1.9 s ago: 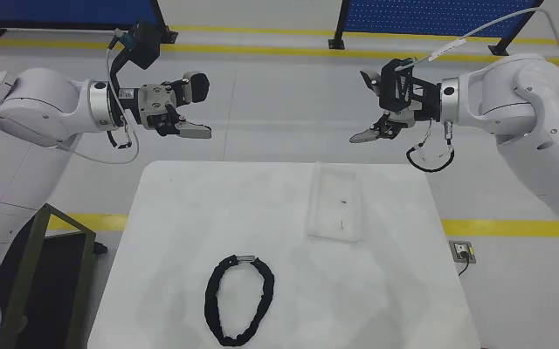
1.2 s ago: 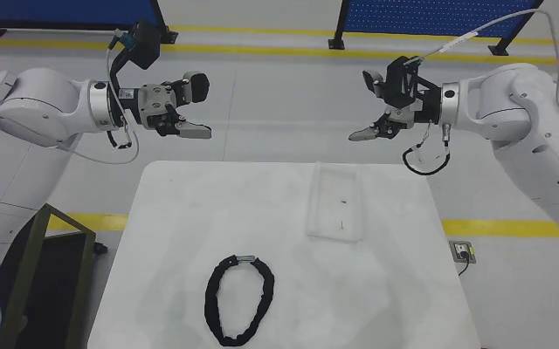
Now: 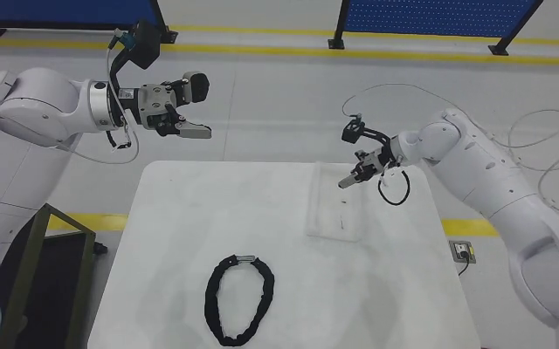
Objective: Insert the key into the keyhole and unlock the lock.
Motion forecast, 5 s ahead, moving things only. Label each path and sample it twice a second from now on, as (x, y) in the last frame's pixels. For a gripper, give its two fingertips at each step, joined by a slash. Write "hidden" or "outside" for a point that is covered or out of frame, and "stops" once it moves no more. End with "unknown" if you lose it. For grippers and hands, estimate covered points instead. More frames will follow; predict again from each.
right gripper: (355, 154)/(339, 186) (347, 164)/(336, 180) (342, 170)/(336, 176) (341, 180)/(336, 185) (332, 201)/(327, 206) (320, 213)/(316, 218) (314, 217)/(309, 222) (314, 217)/(309, 222) (315, 216)/(311, 221) (322, 221)/(318, 224) (330, 215)/(327, 219)

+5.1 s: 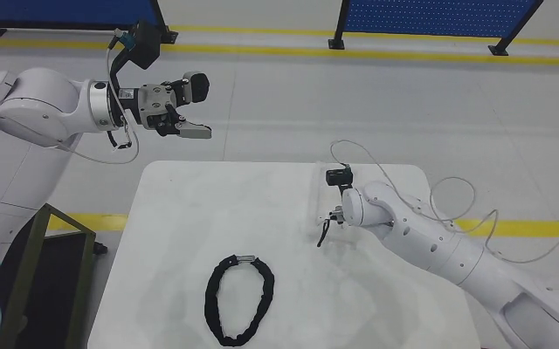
right gripper: (332, 214)/(329, 217) (335, 217)/(332, 221) (335, 219)/(332, 222) (335, 220)/(332, 223) (336, 221)/(334, 224) (338, 221)/(335, 224) (342, 218)/(340, 222) (343, 216)/(341, 220) (341, 215)/(339, 218) (360, 214)/(357, 217) (355, 202)/(353, 205)

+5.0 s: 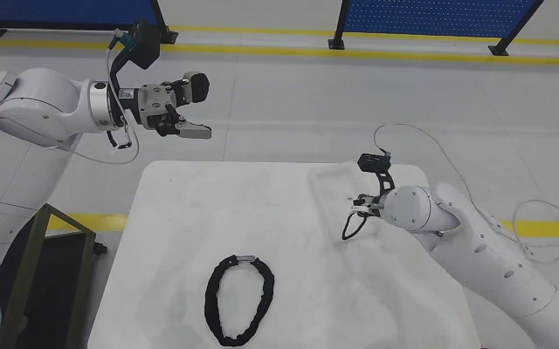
small metal key: hidden (331, 196) (336, 192) (341, 188) stops
left gripper: (206, 83)/(211, 133) (206, 83)/(211, 133) (205, 82)/(211, 133) (204, 82)/(211, 133) (204, 139)/(211, 184) (222, 191)/(225, 235) (221, 189)/(225, 233) (223, 199)/(227, 244) (232, 223)/(232, 272) (242, 236)/(239, 282) (246, 242)/(244, 271)
right gripper: (355, 202)/(353, 205) (333, 193)/(331, 197) (338, 189)/(336, 193) (343, 185)/(341, 189) stops

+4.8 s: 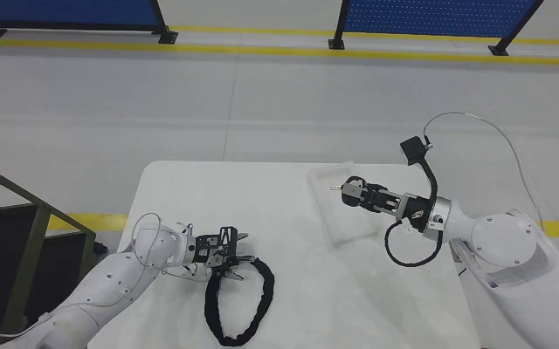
small metal key: (341, 188) (341, 188) (340, 189) (331, 209) (326, 220) (327, 217) (328, 215) (320, 215) (306, 213) (309, 208) (314, 206)
black chain lock: (239, 300) (239, 299) (243, 293) (267, 266) (286, 237) (282, 236) (286, 236) (293, 233) (291, 226) stops
left gripper: (247, 235)/(243, 278) (245, 254)/(245, 260) (254, 246)/(251, 253) (276, 238)/(274, 245) (289, 223)/(286, 230) (285, 218)/(283, 226) (292, 213)/(289, 223) (305, 207)/(303, 218) (304, 202)/(302, 212) stops
right gripper: (343, 185)/(341, 189) (343, 185)/(341, 189) (343, 186)/(341, 191) (333, 206)/(331, 211) (329, 215)/(327, 221) (330, 211)/(328, 217) (331, 210)/(328, 216) (321, 210)/(319, 217) (307, 208)/(304, 215) (310, 203)/(308, 209) (314, 201)/(312, 207)

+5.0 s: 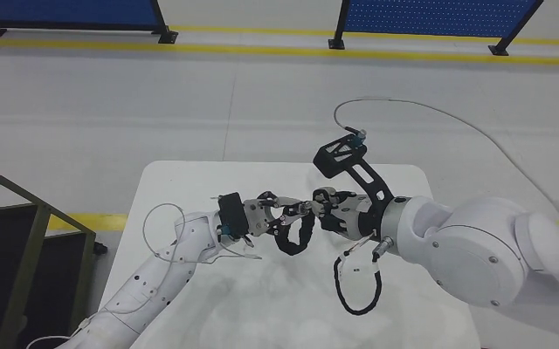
black chain lock: (294, 228) (295, 229) (295, 229) (295, 229) (294, 229) (292, 229) (291, 228) (292, 228) (286, 232) (282, 231) (280, 229)
left gripper: (304, 202)/(301, 213) (304, 202)/(301, 214) (304, 203)/(301, 215) (304, 203)/(301, 215) (303, 203)/(301, 214) (303, 202)/(301, 213) (301, 200)/(299, 212) (297, 198)/(296, 210) (293, 200)/(292, 213) (289, 200)/(288, 213) (286, 199)/(286, 213)
right gripper: (314, 201)/(312, 207) (312, 202)/(309, 209) (312, 202)/(309, 209) (311, 202)/(309, 209) (310, 202)/(307, 208) (310, 202)/(307, 209) (314, 192)/(301, 218) (320, 175)/(290, 233) (316, 180)/(292, 250) (311, 181)/(290, 253) (306, 180)/(287, 252)

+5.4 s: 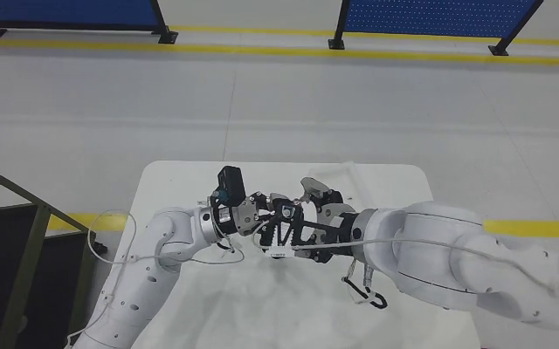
small metal key: hidden (297, 202) (292, 202) (292, 208) (292, 214) (291, 216) (291, 216) (290, 221) (288, 229) (287, 250) (287, 291)
black chain lock: (280, 229) (271, 231) (261, 230) (261, 234) (262, 236) (262, 237) (263, 238) (264, 244) (265, 253) (267, 263) (268, 274)
left gripper: (286, 198)/(286, 213) (280, 203)/(282, 218) (273, 202)/(278, 215) (272, 207)/(276, 221) (272, 210)/(275, 225) (273, 211)/(276, 226) (274, 212)/(278, 227) (274, 217)/(277, 232) (271, 226)/(274, 241) (269, 245)/(271, 261) (268, 278)/(267, 299)
right gripper: (302, 180)/(285, 253) (295, 175)/(289, 246) (287, 182)/(290, 243) (287, 190)/(294, 240) (290, 204)/(294, 230) (288, 209)/(291, 225) (286, 211)/(288, 221) (290, 203)/(286, 227) (297, 189)/(284, 241) (305, 180)/(285, 249) (313, 179)/(292, 247)

